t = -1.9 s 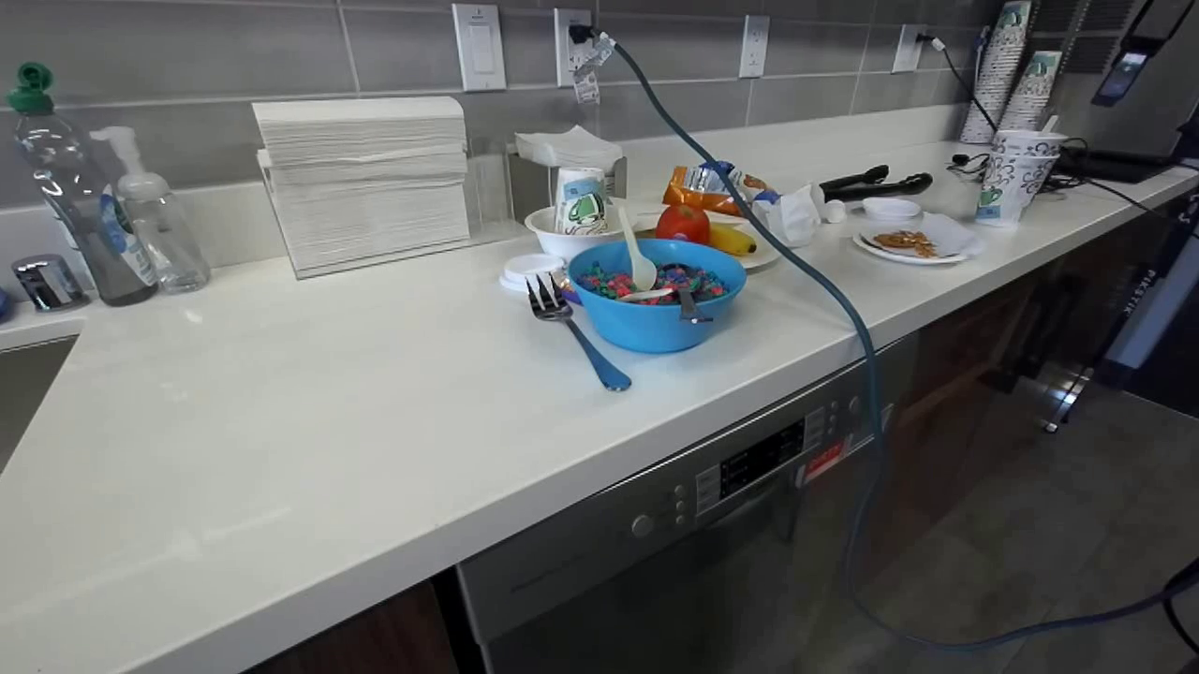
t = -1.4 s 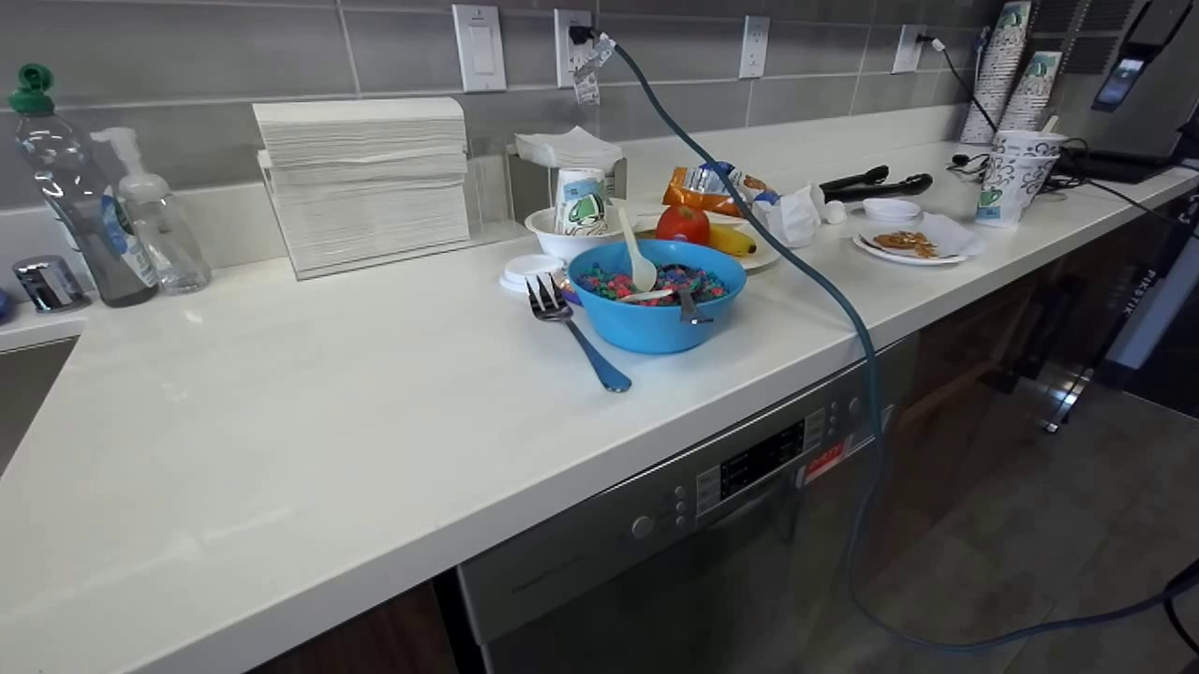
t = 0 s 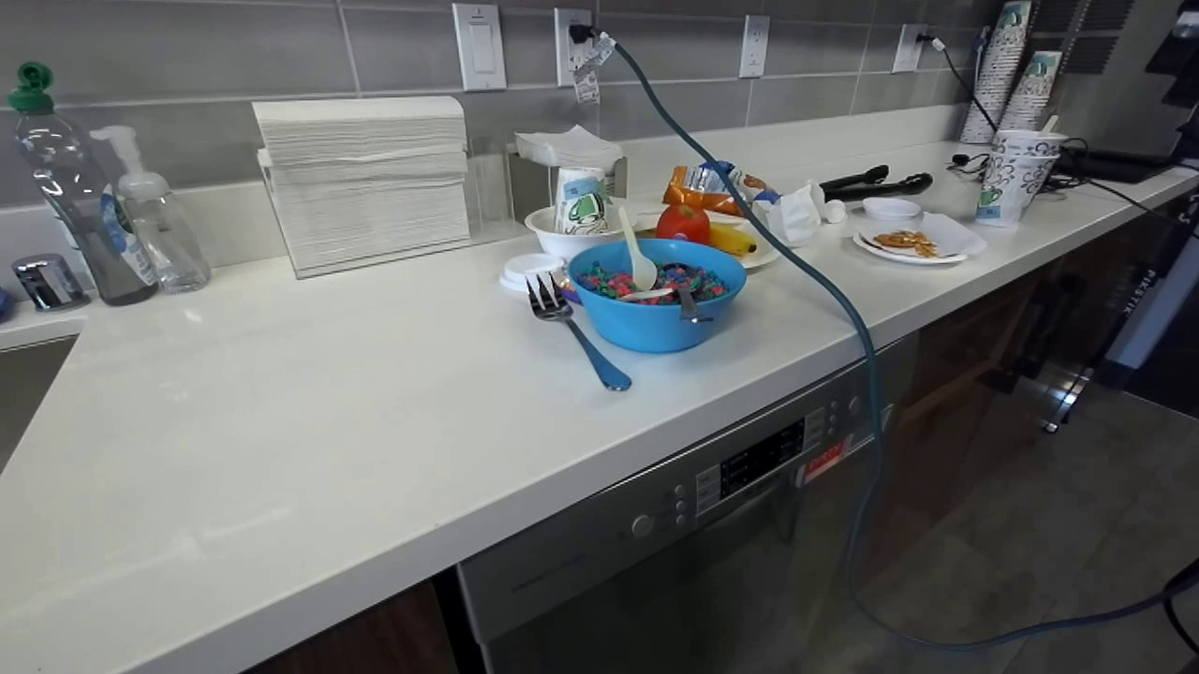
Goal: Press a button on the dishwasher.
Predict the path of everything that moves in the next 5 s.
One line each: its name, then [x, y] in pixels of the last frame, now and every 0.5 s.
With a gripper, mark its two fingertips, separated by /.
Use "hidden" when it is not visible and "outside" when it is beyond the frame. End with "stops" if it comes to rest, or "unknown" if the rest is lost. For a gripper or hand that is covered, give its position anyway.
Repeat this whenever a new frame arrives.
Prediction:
gripper: [1169, 112]/[1157, 85] [1169, 112]/[1157, 85] [1165, 115]/[1144, 81] [1142, 131]/[1083, 89] [1093, 258]/[1005, 237] [1075, 309]/[991, 296] [1002, 361]/[955, 355] [911, 466]/[910, 466] [863, 514]/[862, 514] [853, 515]/[852, 515] [779, 514]/[778, 514]

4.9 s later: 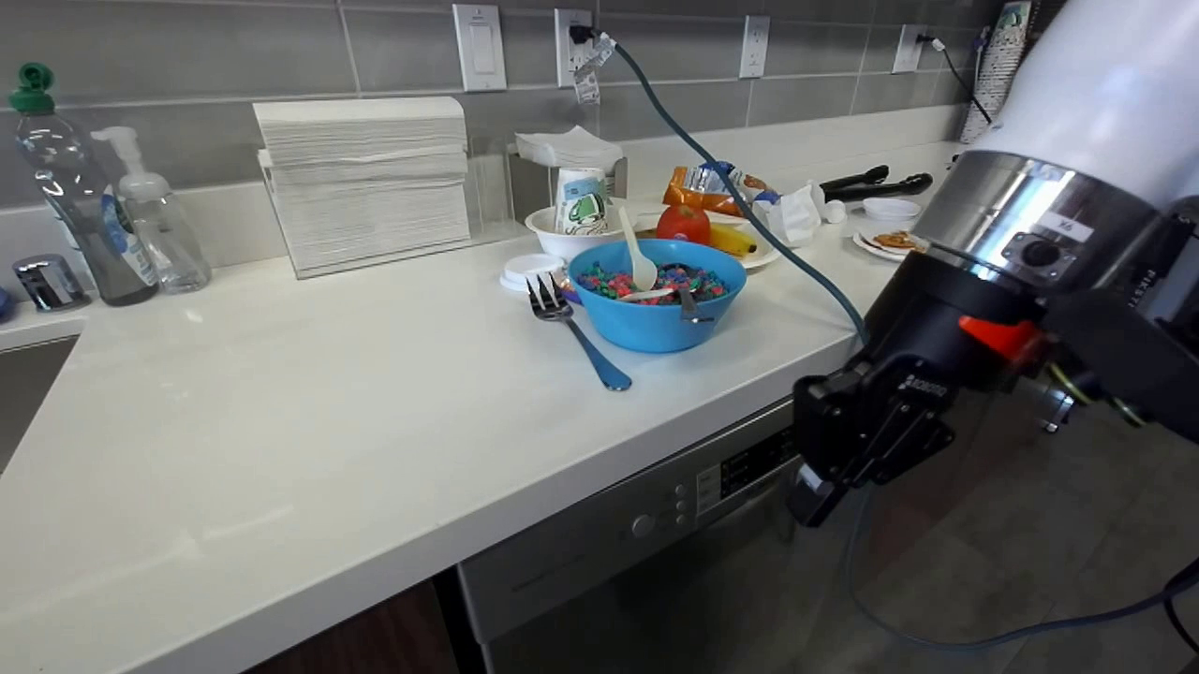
gripper: [801, 517]/[800, 517] [741, 532]/[741, 532] [700, 516]/[700, 516] [688, 497]/[687, 497] [686, 498]/[685, 498] [685, 502]/[685, 502] [684, 501]/[683, 500] [680, 499]/[680, 499] [679, 502]/[678, 502] [709, 510]/[708, 510] [803, 525]/[796, 525]

